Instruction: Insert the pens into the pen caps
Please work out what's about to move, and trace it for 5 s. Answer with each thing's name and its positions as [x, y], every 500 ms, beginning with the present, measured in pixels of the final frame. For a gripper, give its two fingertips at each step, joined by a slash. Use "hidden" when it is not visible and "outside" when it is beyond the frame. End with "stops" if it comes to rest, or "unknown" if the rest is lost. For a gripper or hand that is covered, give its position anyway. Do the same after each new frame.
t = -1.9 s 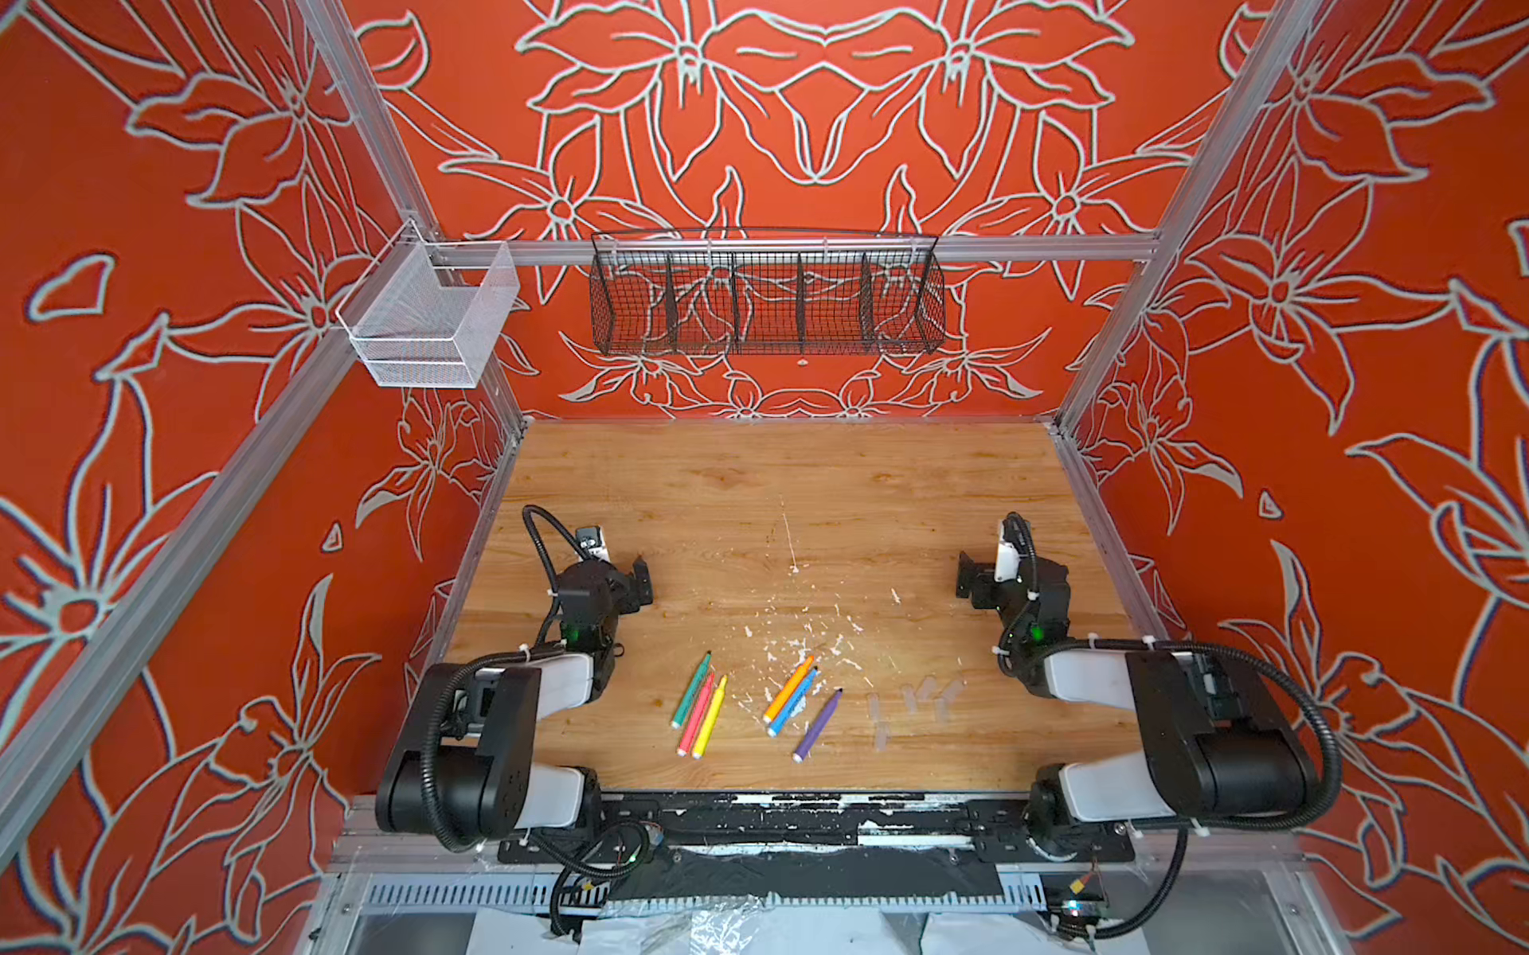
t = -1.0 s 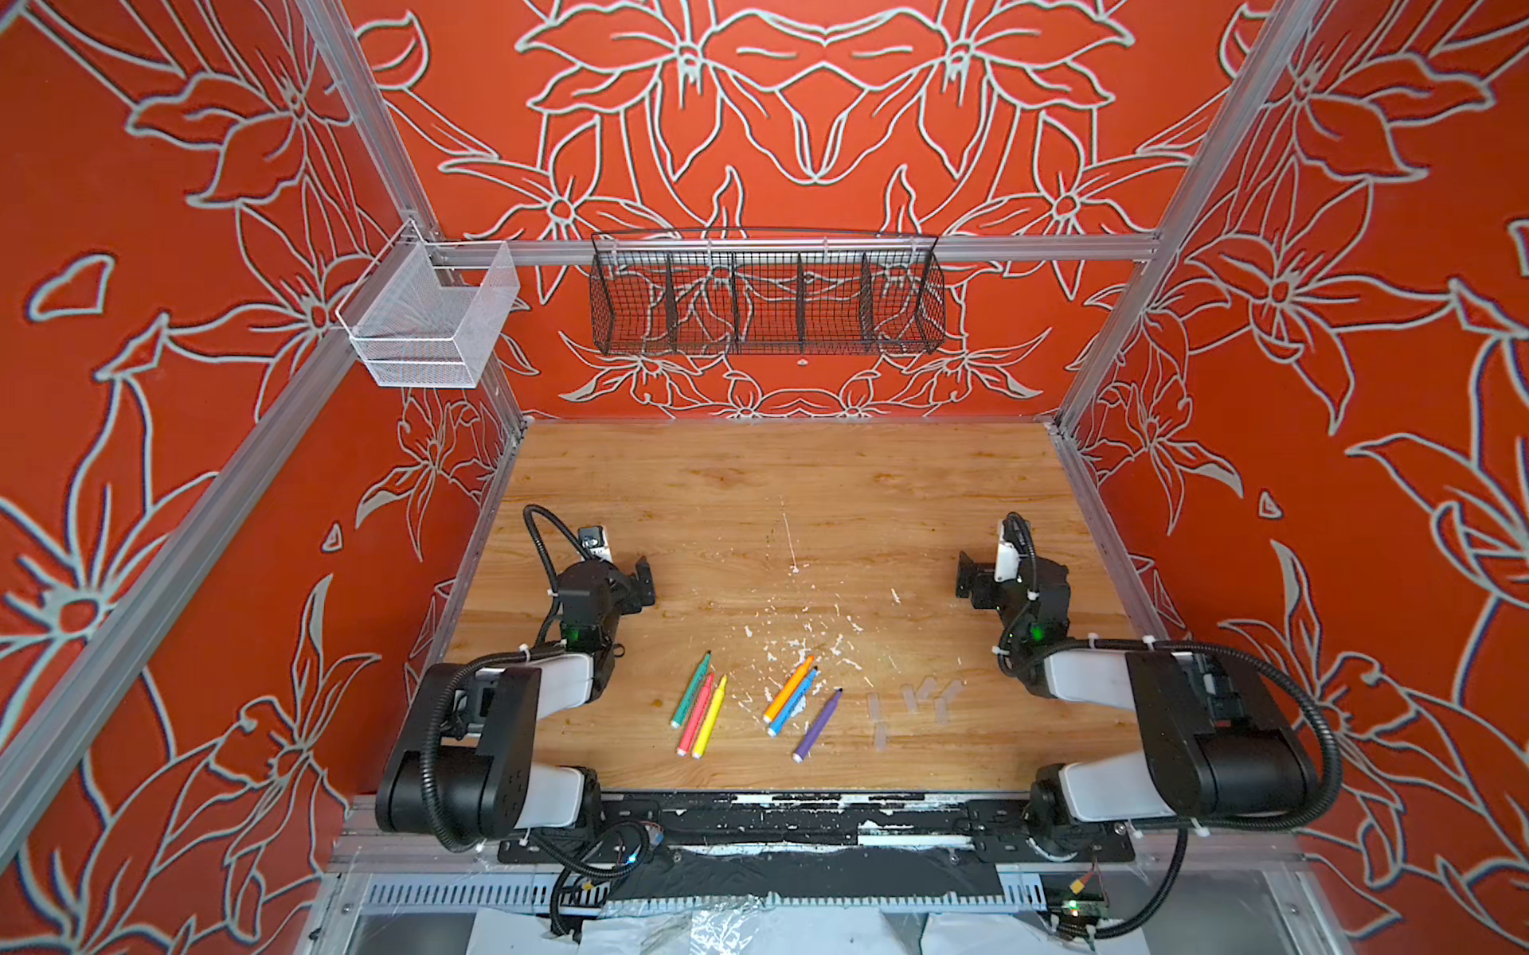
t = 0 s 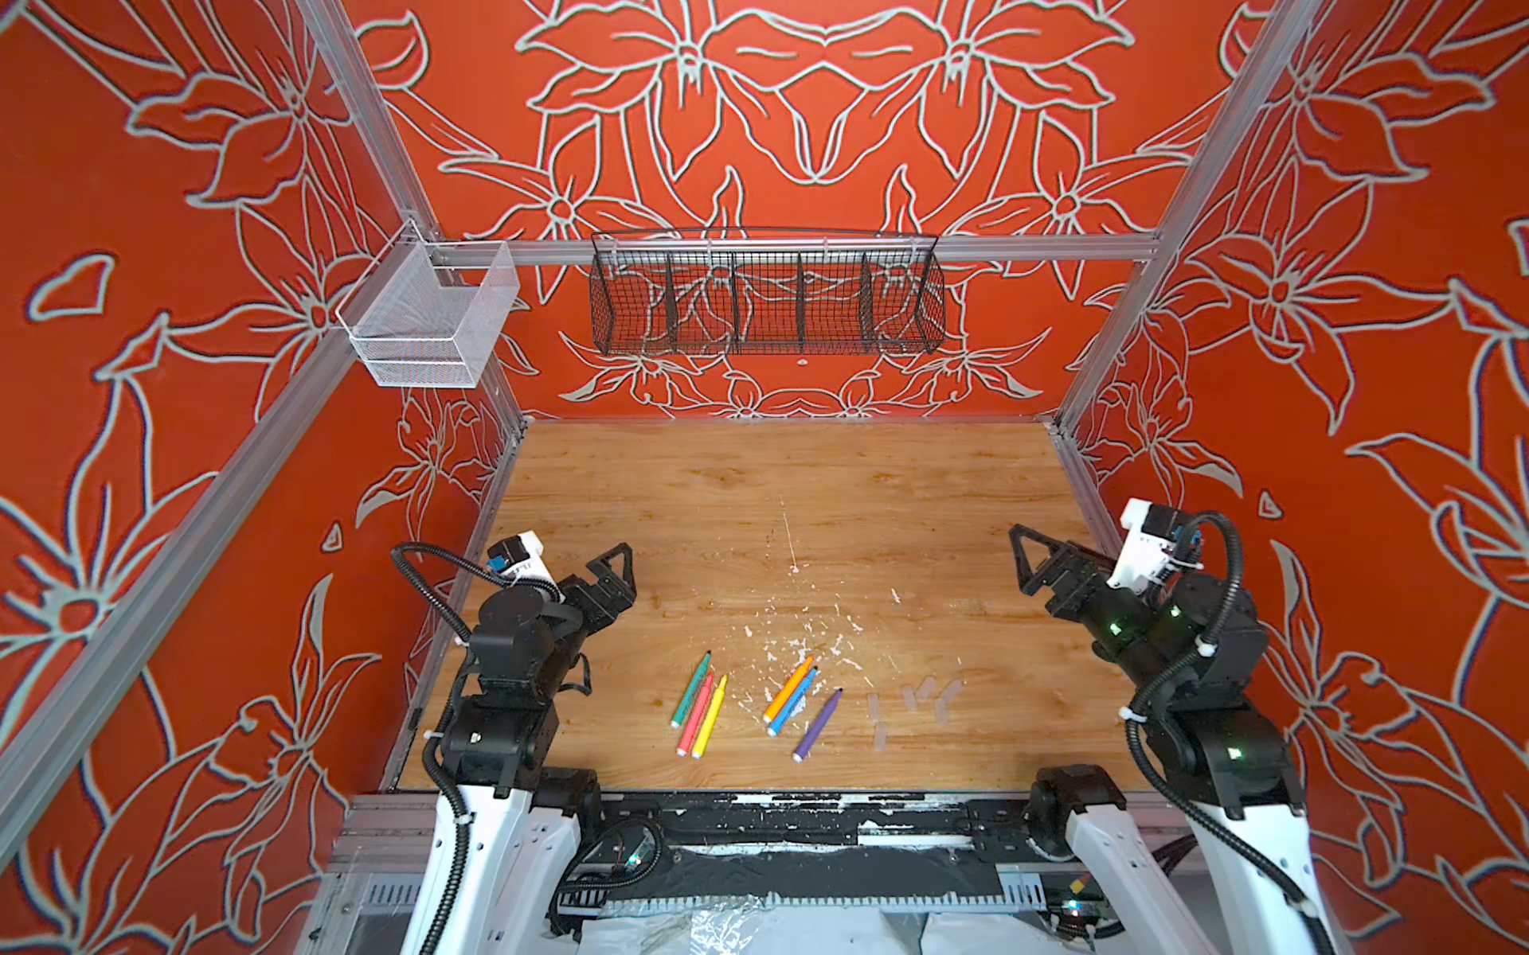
purple pen: [817, 723] [817, 723] [817, 723] [817, 723] [817, 723] hidden hidden hidden [812, 676] [810, 657] [810, 655]
left gripper: [590, 566]/[628, 547] [621, 568]/[662, 561] [714, 620]/[748, 624] [796, 684]/[823, 694] [807, 713]/[836, 722] [805, 716]/[836, 726] [807, 716]/[834, 726] [812, 716]/[829, 723] [805, 678]/[822, 683] [800, 664]/[815, 671] [800, 663]/[815, 670]
right gripper: [1015, 530]/[1030, 585] [974, 577]/[994, 617] [948, 607]/[967, 644] [938, 616]/[950, 651] [945, 607]/[948, 639] [956, 604]/[953, 637] [958, 604]/[956, 640] [934, 606]/[944, 642] [901, 609]/[927, 657] [817, 630]/[846, 676] [809, 623]/[822, 649]

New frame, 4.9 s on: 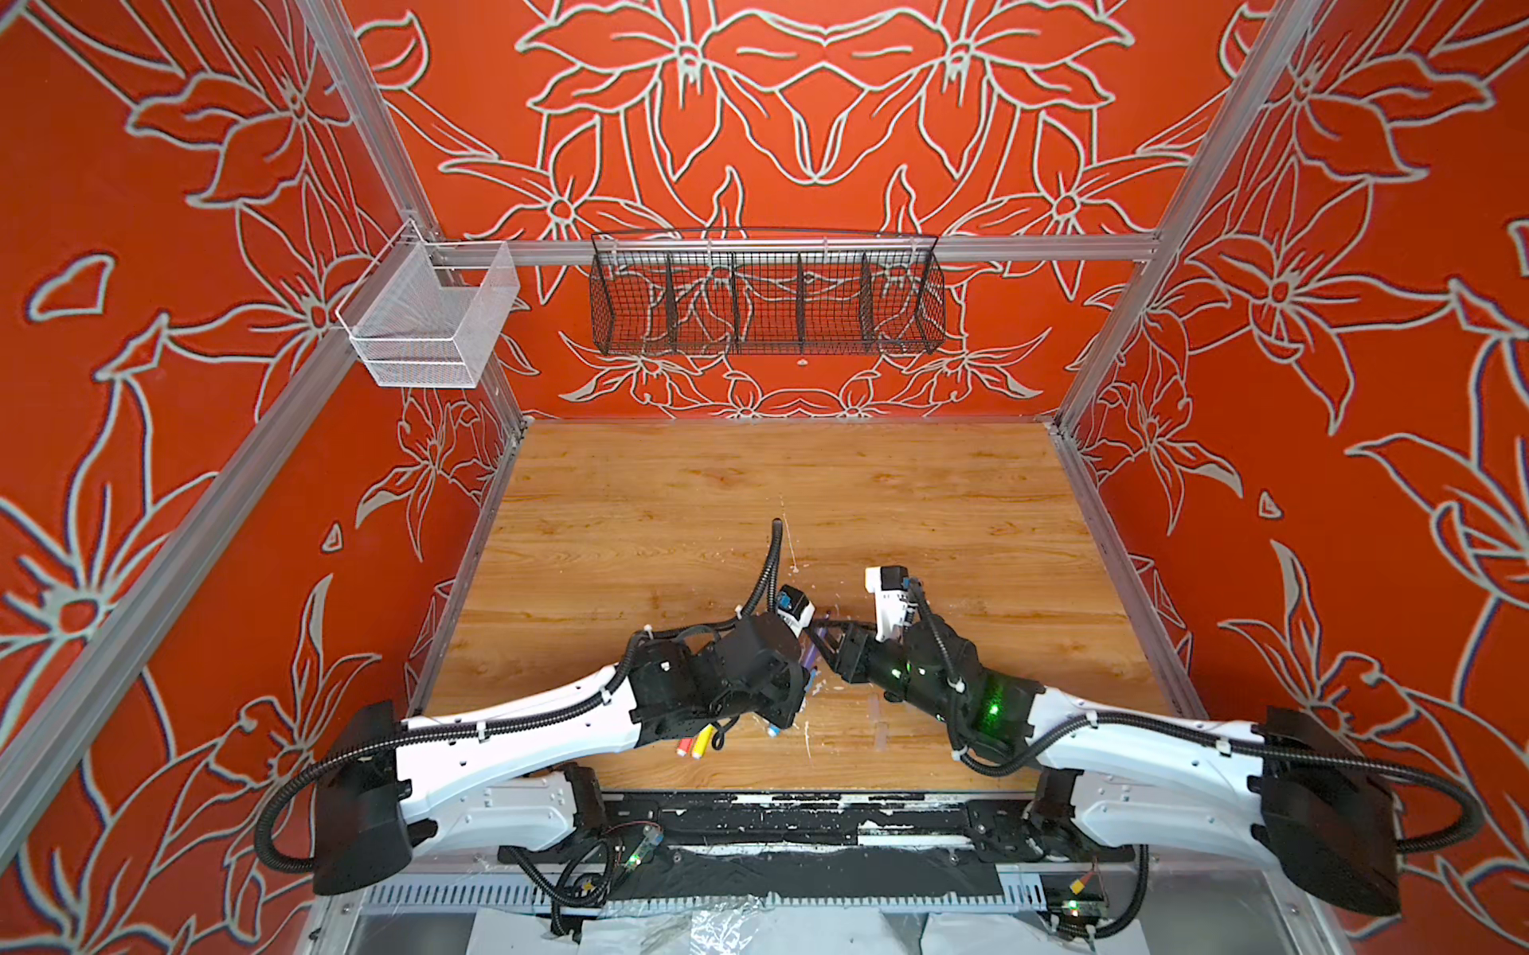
purple pen: [810, 657] [810, 652] [793, 629] [775, 604] [756, 579] [733, 571] stops
left gripper: [800, 664]/[815, 671] [800, 661]/[815, 669] [783, 639]/[798, 645] [765, 615]/[781, 621] [747, 591]/[763, 596] [733, 581]/[750, 584] [722, 585]/[739, 587] stops
right gripper: [810, 623]/[824, 652] [805, 623]/[818, 643] [815, 621]/[830, 650] [825, 619]/[843, 658] [836, 616]/[857, 666] [845, 697]/[852, 734] [830, 735]/[830, 766] [827, 739]/[827, 770] [846, 737]/[846, 767] [863, 735]/[863, 764] [867, 734]/[866, 761]

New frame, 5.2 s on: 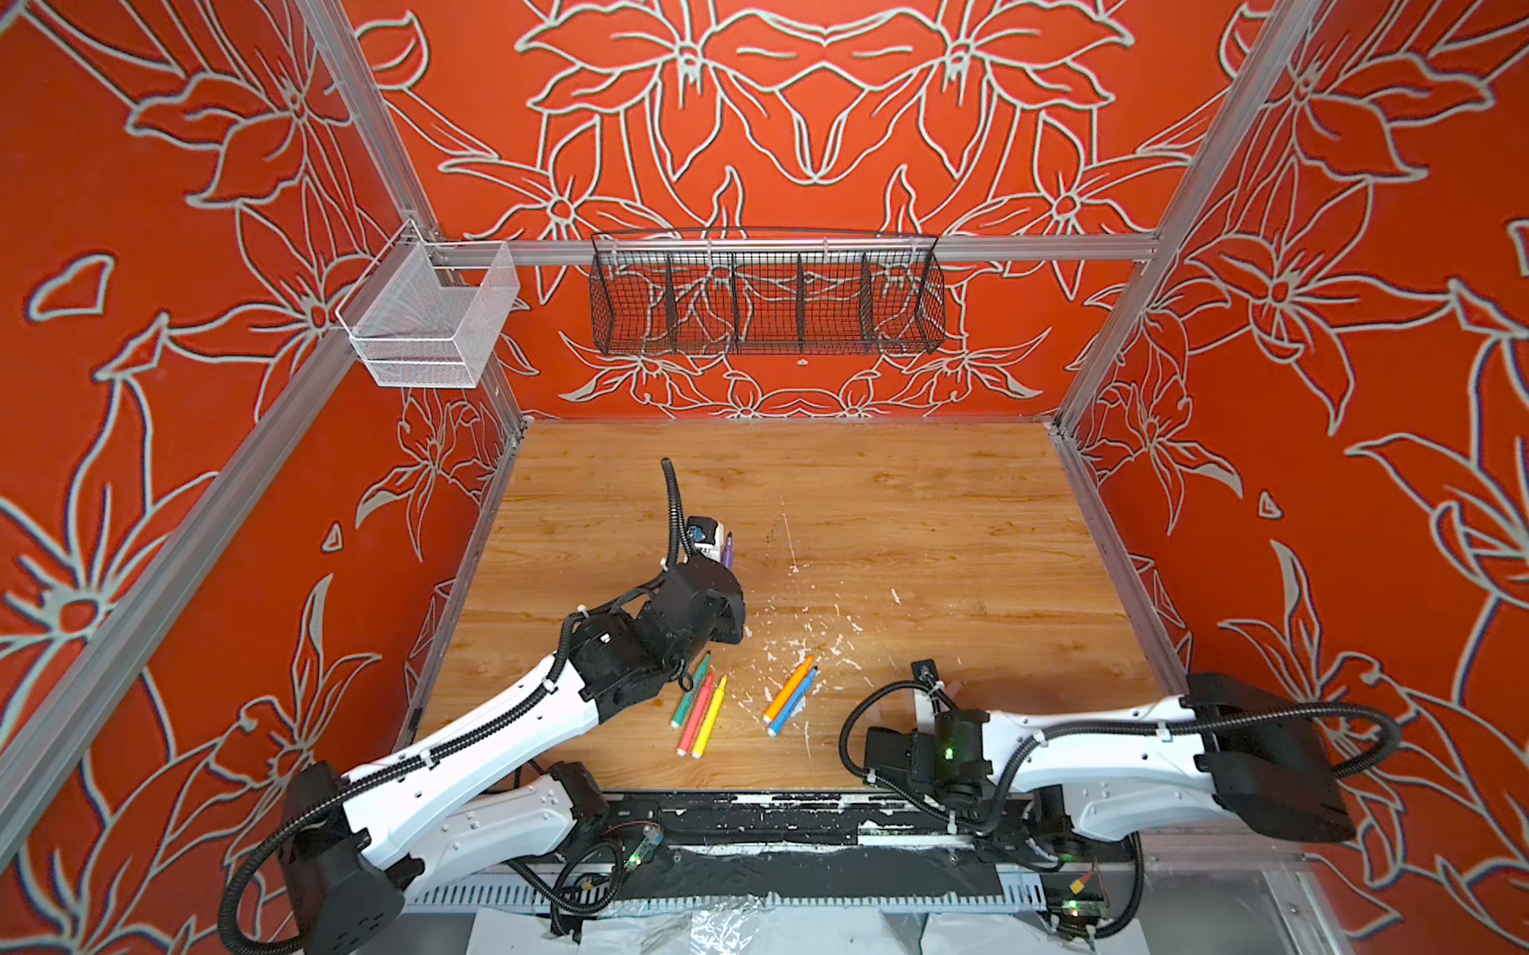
purple pen: [726, 566] [726, 566] [724, 566] [726, 566] [742, 571] [753, 575] [748, 577] [750, 592] [750, 590] [762, 594] [793, 597]
left gripper: [719, 583]/[736, 585] [719, 583]/[736, 585] [717, 580]/[733, 583] [717, 580]/[733, 583] [734, 583]/[751, 585] [743, 587]/[760, 588] [739, 588]/[758, 589] [743, 601]/[762, 606] [743, 599]/[762, 604] [753, 602]/[774, 606] [784, 602]/[803, 609]
right gripper: [870, 733]/[867, 759] [872, 709]/[867, 735] [874, 678]/[867, 704] [864, 676]/[857, 703] [862, 672]/[854, 699] [865, 665]/[856, 693] [866, 661]/[859, 689] [870, 659]/[863, 681] [870, 661]/[865, 673] [884, 661]/[879, 673] [867, 580]/[872, 590]

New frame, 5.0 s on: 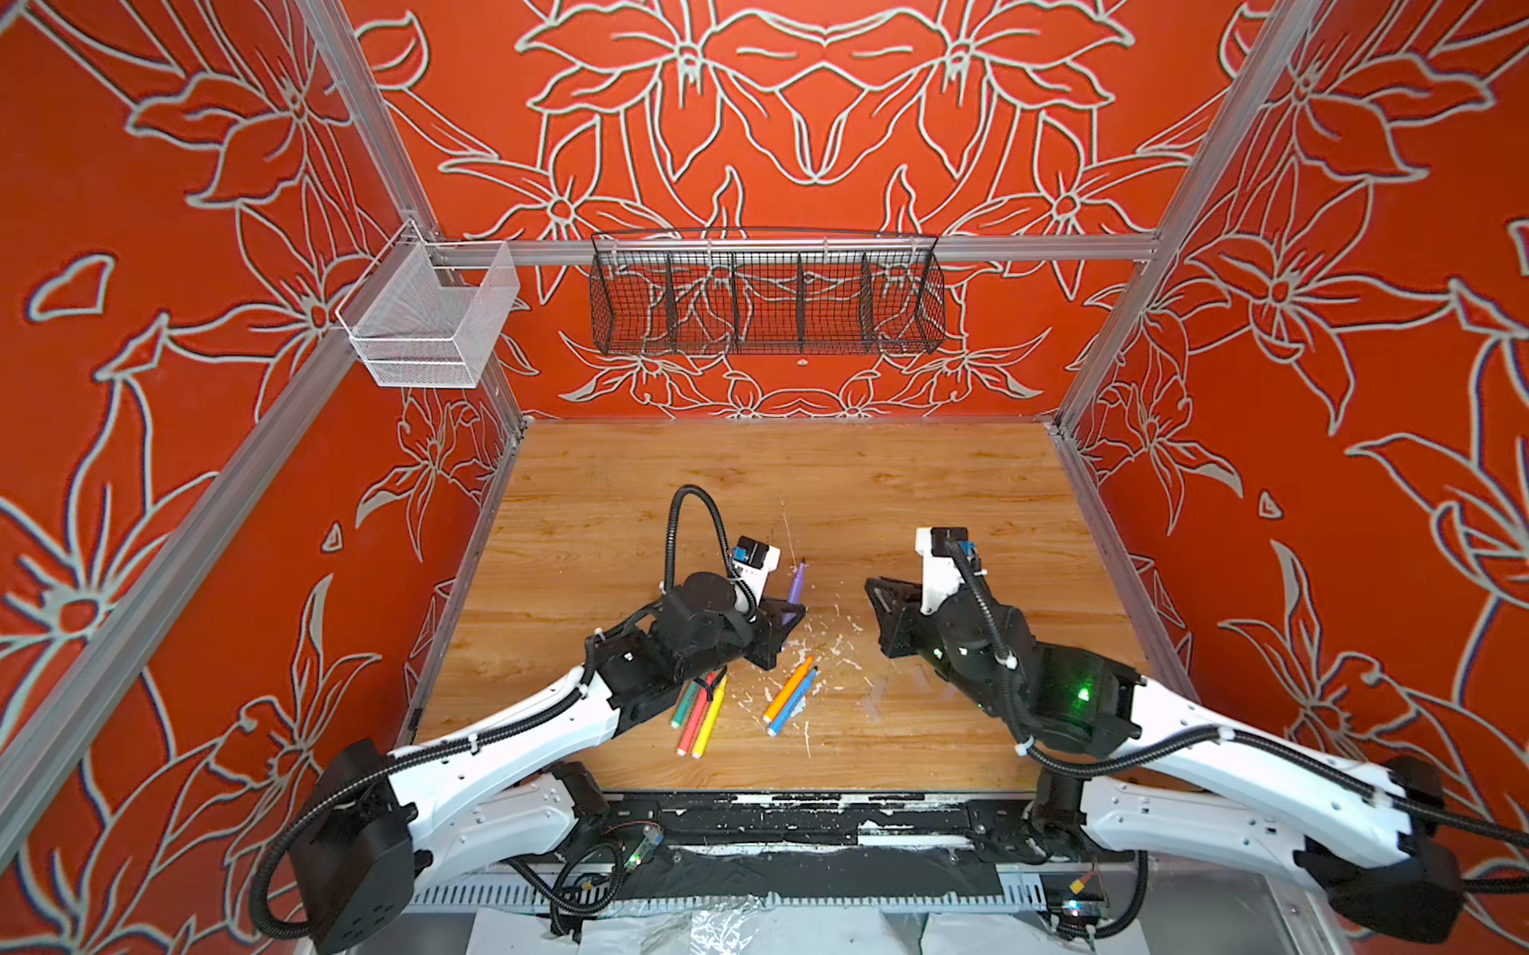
right gripper: [867, 580]/[872, 590] [841, 575]/[843, 585] [836, 559]/[836, 568] [826, 559]/[826, 568] [816, 559]/[816, 568] [809, 555]/[809, 565] [805, 550]/[805, 559] [800, 544]/[800, 554] [784, 540]/[784, 552] [786, 542]/[786, 554] [810, 518]/[807, 530]

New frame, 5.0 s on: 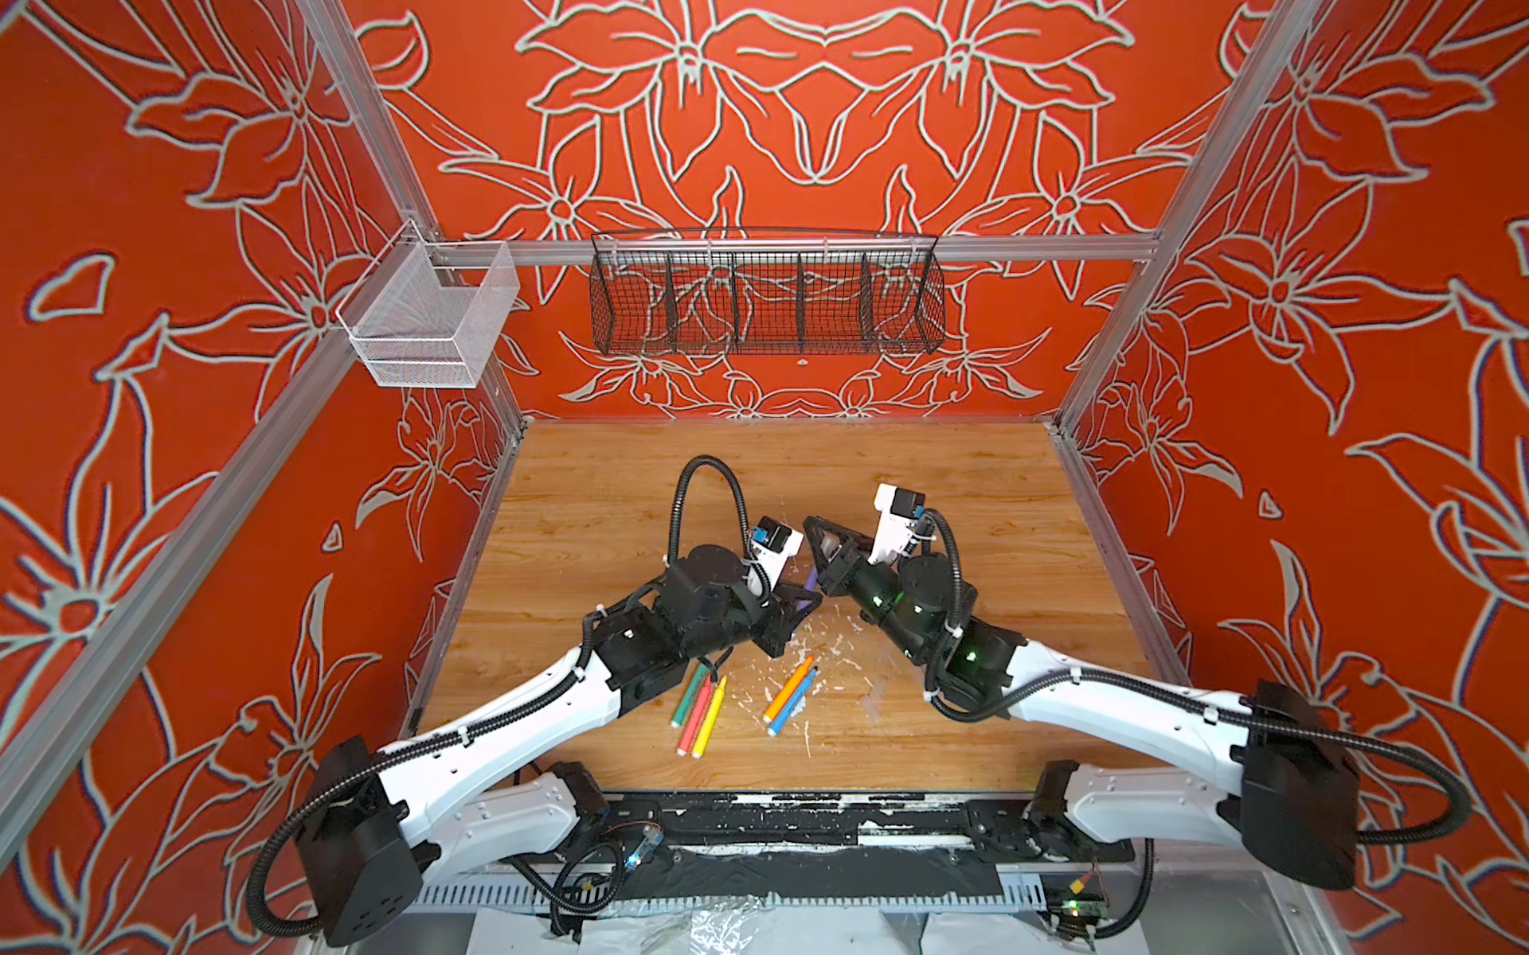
purple pen: [807, 587] [809, 572] [753, 528] [741, 556] [750, 549] [767, 568] hidden hidden hidden [769, 606] [769, 606]
translucent pen cap: hidden hidden [757, 499] [745, 532] hidden hidden hidden hidden hidden [774, 583] [774, 583]
left gripper: [800, 590]/[819, 599] [799, 573]/[821, 583] [745, 544]/[764, 549] [731, 568]/[748, 571] [743, 561]/[760, 563] [759, 586]/[776, 588] [760, 603]/[782, 606] [773, 615]/[801, 621] [794, 652]/[822, 661] [788, 684]/[817, 696] [784, 692]/[811, 704]
right gripper: [810, 518]/[807, 530] [822, 507]/[821, 524] [822, 563]/[843, 616] [865, 552]/[882, 606] [903, 566]/[917, 626] [877, 559]/[887, 609] [897, 568]/[911, 616] [912, 572]/[927, 624] [936, 573]/[940, 625] [961, 571]/[953, 618] [968, 568]/[959, 615]

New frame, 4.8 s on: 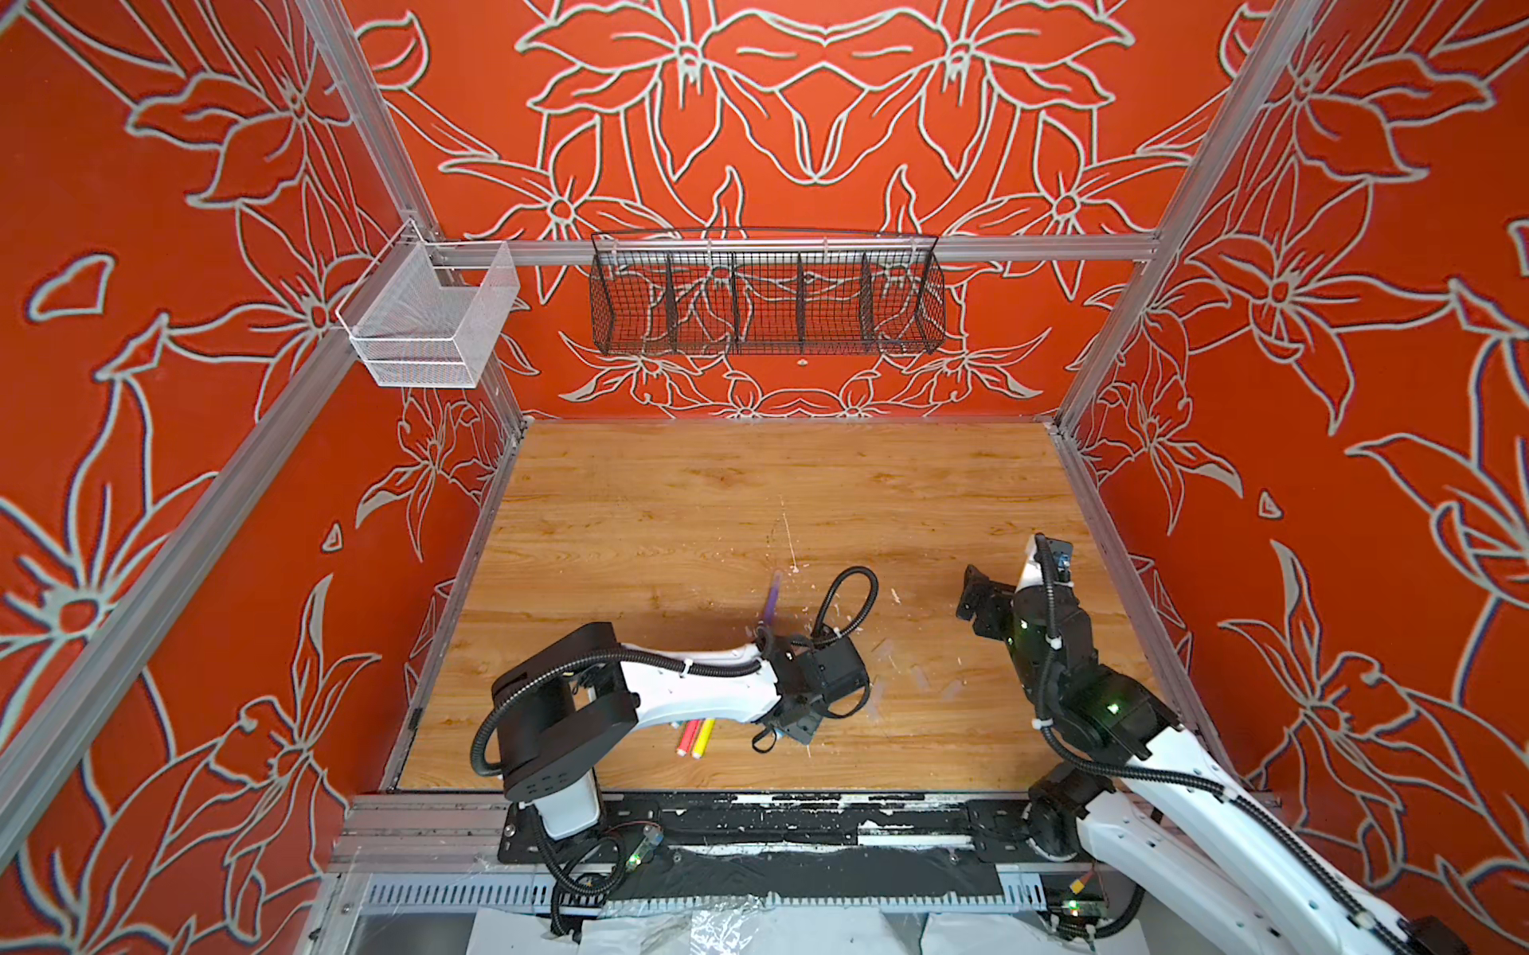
blue pen: hidden hidden hidden hidden hidden hidden [843, 571] [846, 594] stops
left gripper: [784, 690]/[812, 702] [784, 695]/[810, 707] [787, 696]/[805, 705] [788, 697]/[803, 704] [791, 690]/[805, 697] [807, 618]/[823, 624] [831, 578]/[846, 585] [834, 602]/[848, 609] stops
right gripper: [970, 568]/[960, 614] [965, 568]/[958, 616] [962, 568]/[956, 616] [960, 568]/[956, 616] [965, 575]/[968, 628] [917, 569]/[935, 616] [872, 566]/[901, 606] [855, 568]/[877, 604] stops

